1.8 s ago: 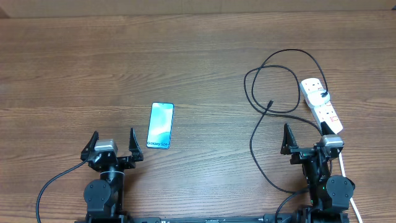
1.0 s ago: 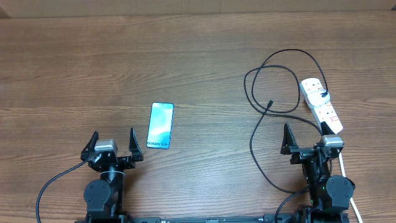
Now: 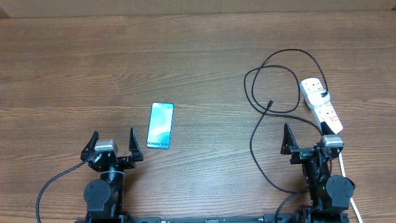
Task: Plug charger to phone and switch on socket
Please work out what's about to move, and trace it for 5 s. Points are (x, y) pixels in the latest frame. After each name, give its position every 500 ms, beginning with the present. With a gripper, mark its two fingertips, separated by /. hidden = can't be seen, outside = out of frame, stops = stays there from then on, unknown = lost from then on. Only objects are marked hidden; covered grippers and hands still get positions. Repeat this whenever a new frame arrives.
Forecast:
Galaxy smartphone: (160, 125) (160, 125) (160, 125) (160, 125) (160, 125) (160, 125) (160, 125) (160, 125) (160, 125) (164, 127) (179, 128)
robot's left gripper: (98, 133)/(131, 129) (98, 133)/(131, 129) (98, 133)/(131, 129) (105, 130)/(139, 130) (115, 104)/(150, 103) (139, 108)/(171, 110) (145, 119)/(173, 121) (147, 125)/(174, 127) (150, 125)/(170, 126) (150, 130)/(171, 130) (170, 126)/(189, 124)

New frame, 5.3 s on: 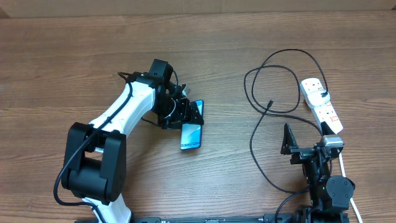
Galaxy smartphone: (192, 125) (214, 111) (219, 104) (220, 101) (220, 101) (220, 101) (220, 101) (220, 101) (220, 101) (218, 100) (214, 99)
robot's left gripper: (186, 127)/(203, 122) (214, 113)/(222, 104) (216, 110)/(223, 92) (217, 108)/(223, 89) stops
robot's right gripper: (287, 125)/(321, 122) (287, 125)/(321, 122) (287, 125)/(321, 122) (268, 135)/(292, 125) (257, 157)/(266, 139) (277, 124)/(297, 130) (229, 118)/(258, 117) (206, 112)/(240, 114) (206, 107)/(227, 108) (217, 107)/(220, 107) (219, 106)/(220, 106)

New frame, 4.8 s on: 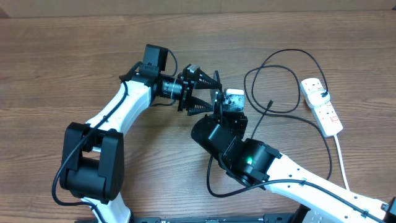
Galaxy smartphone: (216, 98) (211, 99) (251, 84) (231, 91) (211, 99) (197, 108) (195, 110) (191, 111) (189, 113) (181, 109) (179, 107)
robot's left gripper: (215, 106)/(221, 87) (215, 109)/(223, 84) (168, 81)/(169, 60) (121, 123)/(137, 104) (135, 112)/(148, 96) (178, 114)/(188, 95) (181, 112)/(185, 99) (183, 110)/(186, 101) (184, 107)/(185, 105) (174, 104)/(175, 103) (170, 100)/(171, 100)
robot's right gripper: (219, 106)/(220, 106) (215, 107)/(216, 107) (256, 95)/(256, 95) (255, 87)/(255, 87) (217, 106)/(217, 106) (203, 114)/(203, 115) (203, 113)/(203, 113) (195, 119)/(195, 119) (196, 116)/(196, 119) (207, 114)/(212, 135) (239, 104)/(264, 118)

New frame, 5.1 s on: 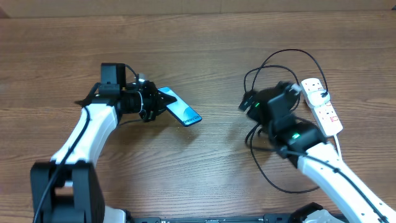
Galaxy smartphone: (179, 107) (189, 108) (189, 108) (189, 108) (189, 108) (189, 107) (187, 100) (185, 88) (189, 89) stops
black charger cable: (282, 111) (282, 111) (282, 111) (282, 117) (281, 117) (281, 117) (280, 118) (278, 120) (273, 121) stops
robot's left gripper: (176, 100)/(176, 100) (186, 102)/(186, 101) (187, 102)/(187, 101) (187, 101)/(187, 100) (187, 101)/(187, 100) (187, 101)/(187, 100) (186, 91)/(187, 90) (184, 77)/(184, 77) (192, 78)/(192, 77) (196, 83)/(196, 83) (195, 82)/(195, 82)
robot's right gripper: (249, 94)/(275, 110) (254, 109)/(271, 117) (260, 121)/(261, 121) (257, 140)/(263, 142) (245, 122)/(262, 127) (250, 131)/(260, 134) (250, 138)/(250, 138) (239, 147)/(239, 147) (216, 154)/(216, 154) (204, 151)/(204, 151) (221, 148)/(221, 148)

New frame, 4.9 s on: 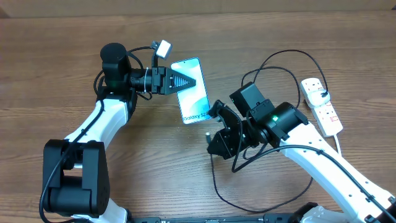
Galaxy smartphone: (191, 90) (186, 89) (174, 84) (164, 80) (166, 81) (173, 83) (178, 85) stops
robot's left gripper: (195, 83)/(195, 83) (186, 79)/(186, 79) (179, 76)/(178, 76) (165, 71)/(164, 71) (164, 71)/(164, 71) (172, 73)/(172, 73) (182, 76)/(182, 76) stops
robot's right gripper: (210, 150)/(210, 150) (220, 134)/(242, 130) (222, 135)/(242, 133) (226, 146)/(236, 145) (232, 146)/(232, 146) (208, 153)/(208, 153) (196, 150)/(196, 150) (196, 147)/(196, 147) (196, 143)/(196, 143) (196, 142)/(196, 142) (198, 139)/(198, 139)

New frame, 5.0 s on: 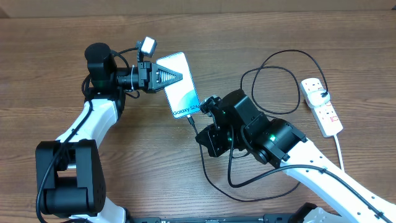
Galaxy smartphone: (178, 85) (178, 85) (178, 85) (178, 85) (176, 84) (178, 84) (181, 86) (184, 87) (181, 83) (193, 94) (220, 113)
black charger cable: (265, 116) (265, 116) (265, 116) (265, 116) (265, 116) (265, 116) (264, 117) (264, 117) (264, 116) (266, 119) (273, 123)
robot's left gripper: (182, 77)/(182, 77) (182, 77)/(182, 77) (181, 77)/(181, 77) (181, 77)/(181, 77) (181, 76)/(181, 76) (178, 70)/(178, 69) (187, 75)/(187, 75) (189, 79)/(189, 79) (187, 75)/(187, 75) (195, 83)/(195, 83) (235, 101)/(235, 101)
robot's right gripper: (198, 139)/(198, 139) (191, 131)/(191, 131) (190, 129)/(198, 125) (185, 139)/(200, 130) (190, 122)/(192, 121) (186, 114)/(186, 114) (184, 122)/(192, 117) (188, 132)/(190, 131) (187, 124)/(187, 124) (183, 134)/(210, 121) (232, 146)/(266, 130)

